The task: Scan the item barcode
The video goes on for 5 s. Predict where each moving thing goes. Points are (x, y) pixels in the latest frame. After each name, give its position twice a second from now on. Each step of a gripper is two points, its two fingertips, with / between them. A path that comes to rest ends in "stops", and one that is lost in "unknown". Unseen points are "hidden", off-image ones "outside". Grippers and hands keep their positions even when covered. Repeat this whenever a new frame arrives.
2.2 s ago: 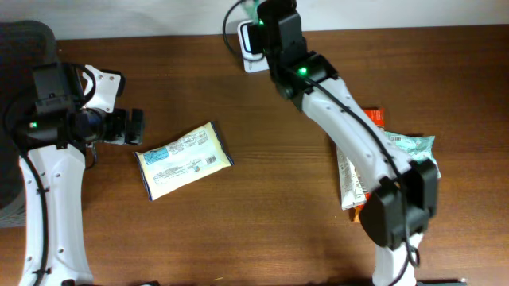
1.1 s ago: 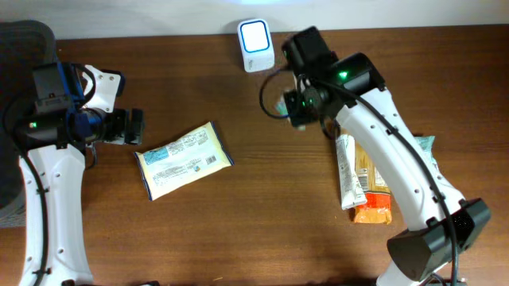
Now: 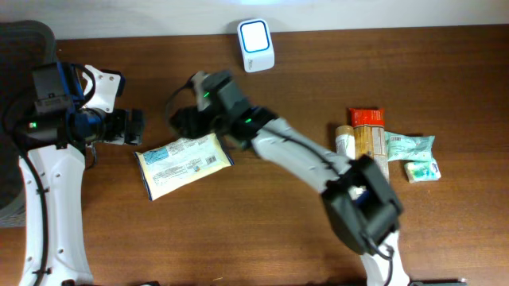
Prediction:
pale yellow snack bag: (184, 160) (184, 160) (184, 161) (183, 161) (181, 161) (180, 163) (187, 165) (193, 165) (187, 164) (215, 149) (239, 147)
right gripper: (178, 130)/(173, 118) (165, 183)/(161, 168) (196, 160)/(189, 146) (222, 148)/(214, 133) (223, 155)/(215, 139) (205, 147)/(197, 136) (210, 155)/(203, 147) (214, 159)/(208, 147) (205, 166)/(202, 153) (224, 157)/(220, 148) (242, 155)/(237, 147)

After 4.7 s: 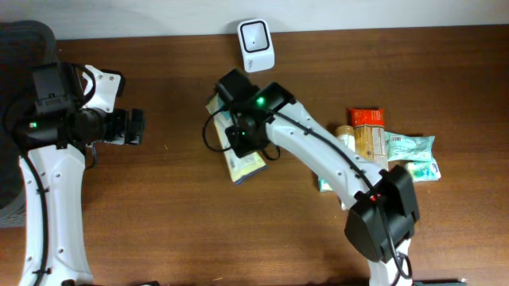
pale yellow snack bag: (236, 139) (240, 153) (262, 133) (250, 151) (250, 151) (230, 157) (274, 94) (262, 29) (270, 87) (270, 88) (264, 85)
right gripper: (239, 148)/(234, 141) (244, 160)/(239, 152) (254, 153)/(251, 143) (247, 162)/(246, 148) (248, 151)/(252, 130) (237, 155)/(241, 144) (285, 98)/(286, 94) (254, 26)/(261, 21) (259, 50)/(266, 36) (303, 70)/(303, 58) (259, 97)/(262, 91)

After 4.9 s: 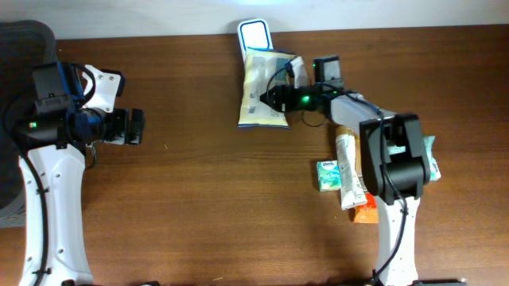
pale yellow snack bag: (267, 88) (240, 64) (244, 34) (224, 27) (340, 102) (376, 148) stops
left gripper: (142, 112)/(139, 142) (142, 112)/(139, 142) (142, 112)/(139, 142) (142, 112)/(139, 142) (142, 112)/(139, 142) (142, 112)/(139, 142) (142, 112)/(139, 142) (142, 112)/(139, 142) (142, 112)/(139, 142) (142, 112)/(139, 142) (133, 155)/(169, 170)
right gripper: (262, 100)/(264, 94) (241, 80)/(247, 75) (250, 37)/(255, 34) (237, 31)/(243, 28) (349, 108)/(351, 102) (382, 120)/(388, 103) (319, 124)/(341, 108) (340, 146)/(337, 107) (326, 183)/(361, 159) (321, 189)/(363, 168) (321, 189)/(363, 168)

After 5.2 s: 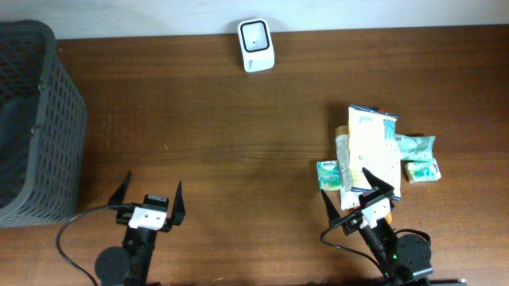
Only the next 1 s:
left gripper: (130, 172)/(181, 181) (122, 177)/(172, 180) (120, 178)/(170, 180)

